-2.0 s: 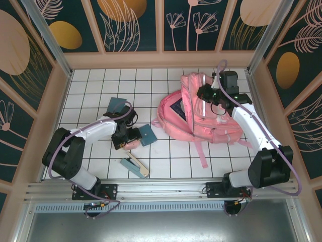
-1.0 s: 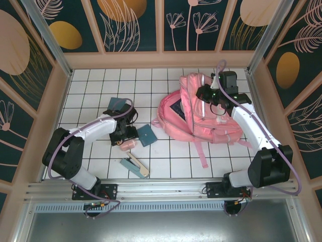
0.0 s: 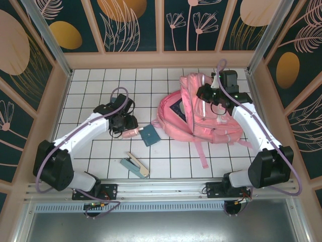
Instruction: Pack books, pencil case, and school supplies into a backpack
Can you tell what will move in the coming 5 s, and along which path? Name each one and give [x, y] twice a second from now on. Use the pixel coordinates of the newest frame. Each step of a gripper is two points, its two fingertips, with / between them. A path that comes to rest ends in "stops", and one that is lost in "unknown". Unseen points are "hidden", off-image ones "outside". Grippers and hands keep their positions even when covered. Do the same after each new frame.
small pink bottle: [132, 133] [148, 117] [167, 119] [187, 120] hidden hidden hidden hidden hidden hidden hidden
robot's left gripper: [122, 128]/[132, 125] [139, 112]/[149, 110] [167, 108]/[176, 106] [187, 116]/[194, 114] [196, 118]/[202, 115] [208, 120]/[214, 117] [213, 119]/[219, 115] [209, 121]/[219, 116] [204, 121]/[213, 114] [197, 117]/[206, 110] [190, 114]/[199, 107]
robot's right gripper: [198, 92]/[198, 92] [199, 92]/[199, 92] [200, 90]/[201, 90] [200, 88]/[200, 88] [198, 86]/[198, 86] [196, 85]/[196, 85] [196, 83]/[196, 84] [196, 84]/[196, 84] [199, 84]/[199, 85] [201, 84]/[201, 84] [202, 86]/[202, 86]

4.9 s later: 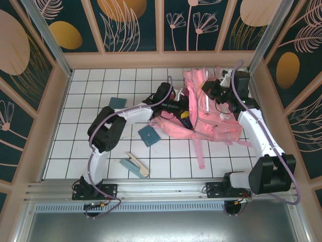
blue and cream stapler: [135, 166] [135, 166] [135, 166] [135, 166] [135, 166] [135, 166] [135, 166] [136, 165] [137, 162] [137, 154] [141, 139]
robot's left gripper: [192, 113]/[201, 106] [174, 105]/[187, 101] [137, 115]/[154, 108] [119, 146]/[135, 137] [119, 160]/[133, 149] [118, 170]/[133, 157] [125, 172]/[139, 159] [129, 169]/[139, 158] [129, 163]/[136, 155] [130, 149]/[136, 142] [132, 133]/[140, 127]
robot's right gripper: [202, 85]/[202, 85] [203, 86]/[203, 86] [205, 88]/[206, 88] [205, 90]/[205, 90] [204, 91]/[204, 91] stops

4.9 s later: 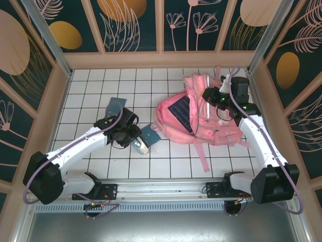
blue and cream stapler: [138, 143] [151, 123] [173, 108] hidden hidden hidden hidden hidden hidden hidden hidden
robot's left gripper: [130, 140]/[137, 133] [145, 116]/[153, 112] [168, 102]/[175, 99] [180, 108]/[186, 105] [189, 112]/[195, 108] [195, 111]/[200, 106] [195, 112]/[201, 106] [190, 112]/[201, 104] [183, 110]/[195, 102] [160, 109]/[173, 102] [138, 125]/[153, 118]
robot's right gripper: [203, 92]/[204, 92] [203, 93]/[203, 93] [202, 92]/[202, 92] [199, 92]/[199, 92] [195, 91]/[195, 91] [191, 90]/[191, 90] [191, 90]/[191, 90] [192, 90]/[192, 90] [193, 90]/[194, 90] [196, 90]/[196, 90] [205, 88]/[205, 88]

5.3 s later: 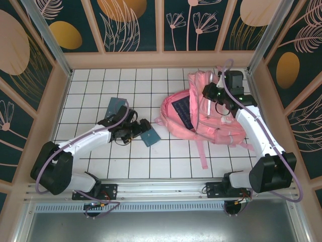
small teal wallet: [149, 135] [149, 135] [149, 135] [151, 135] [154, 132] [157, 130] [159, 127] [154, 128] [149, 128] [144, 116] [175, 107]
dark navy book: [189, 111] [187, 112] [186, 113] [185, 114] [185, 115] [185, 115] [185, 115] stops
robot's left gripper: [134, 136]/[148, 128] [137, 142]/[149, 132] [139, 142]/[150, 133] [145, 138]/[154, 129] [148, 133]/[156, 124] [153, 126]/[157, 121] [155, 129]/[157, 126] [157, 129]/[157, 129] [147, 129]/[148, 129] [142, 118]/[143, 117] [174, 108]/[175, 108]
robot's right gripper: [205, 89]/[205, 89] [194, 97]/[195, 97] [190, 101]/[190, 101] [188, 103]/[188, 103] [186, 105]/[186, 105] [186, 105]/[186, 105] [186, 105]/[186, 105] [186, 105]/[186, 106] [190, 102]/[190, 102] [196, 97]/[196, 97] [195, 97]/[195, 97]

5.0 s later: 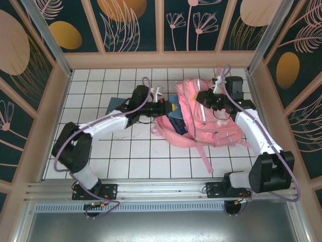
robot's left gripper: [174, 108]/[174, 108] [186, 111]/[186, 111] [204, 110]/[204, 110] [210, 109]/[210, 109] [208, 111]/[214, 106] [202, 114]/[209, 107] [190, 112]/[197, 105] [176, 108]/[183, 100] [137, 99]/[146, 90] [115, 99]/[123, 88] [103, 104]/[112, 93]
robot's right gripper: [195, 97]/[195, 97] [196, 95]/[196, 95] [195, 94]/[195, 94] [194, 93]/[194, 93] [194, 91]/[194, 91] [195, 92]/[195, 92] [196, 92]/[196, 92] [196, 93]/[196, 93] [182, 104]/[182, 104] [174, 101]/[182, 102] [147, 98]/[154, 98]

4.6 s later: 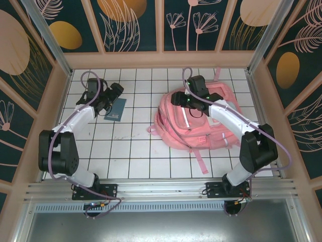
teal notebook: [115, 109] [121, 108] [127, 107] [131, 106] [133, 105] [135, 105] [135, 104] [135, 102] [135, 101] [135, 97] [134, 91]
robot's left gripper: [111, 100]/[120, 89] [105, 106]/[114, 95] [113, 115]/[118, 103] [126, 107]/[133, 97] [121, 89]/[132, 82] [124, 96]/[134, 89] [124, 101]/[134, 93] [124, 102]/[133, 94] [124, 102]/[133, 94] [120, 104]/[129, 95] [107, 103]/[116, 93]
robot's right gripper: [173, 99]/[181, 99] [141, 101]/[147, 101] [133, 103]/[140, 103] [141, 104]/[148, 104] [140, 100]/[148, 103] [141, 103]/[149, 107] [141, 104]/[149, 107] [144, 103]/[148, 106] [140, 96]/[142, 98] [139, 96]/[140, 97] [139, 87]/[140, 87]

